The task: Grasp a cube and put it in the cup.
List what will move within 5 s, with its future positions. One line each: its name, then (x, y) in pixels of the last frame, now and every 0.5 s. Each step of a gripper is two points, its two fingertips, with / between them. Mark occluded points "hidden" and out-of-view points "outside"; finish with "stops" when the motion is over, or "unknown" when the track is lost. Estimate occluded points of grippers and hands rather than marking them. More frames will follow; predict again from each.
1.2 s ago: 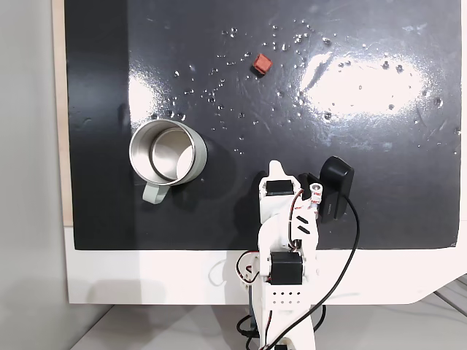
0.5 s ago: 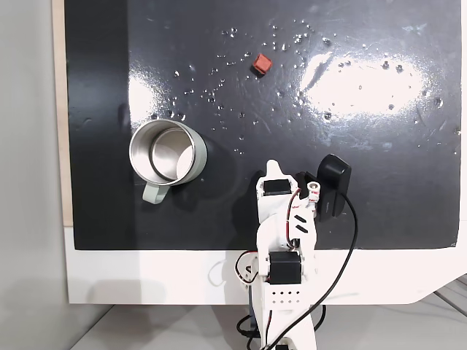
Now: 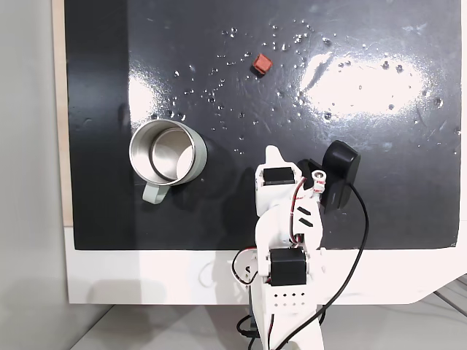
white robot gripper: (271, 147)/(271, 151) (260, 100)/(261, 106) (261, 81)/(262, 87) (265, 70)/(264, 81) (269, 60)/(267, 75) (273, 50)/(269, 69) (284, 50)/(273, 75) (274, 52)/(265, 76) (267, 52)/(259, 75) (265, 55)/(259, 72) (266, 53)/(261, 67)

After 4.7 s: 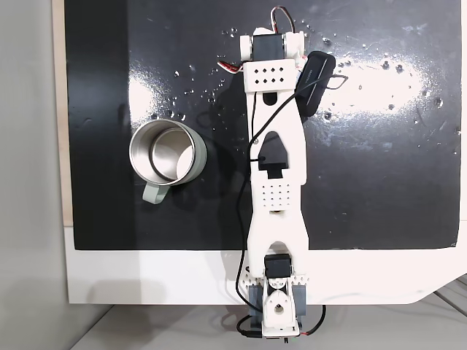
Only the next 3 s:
white robot gripper: (265, 57)/(260, 71) (266, 51)/(262, 65) (270, 45)/(266, 60) (281, 41)/(277, 57) (193, 95)/(198, 111) (156, 140)/(169, 149) (155, 144)/(169, 153)

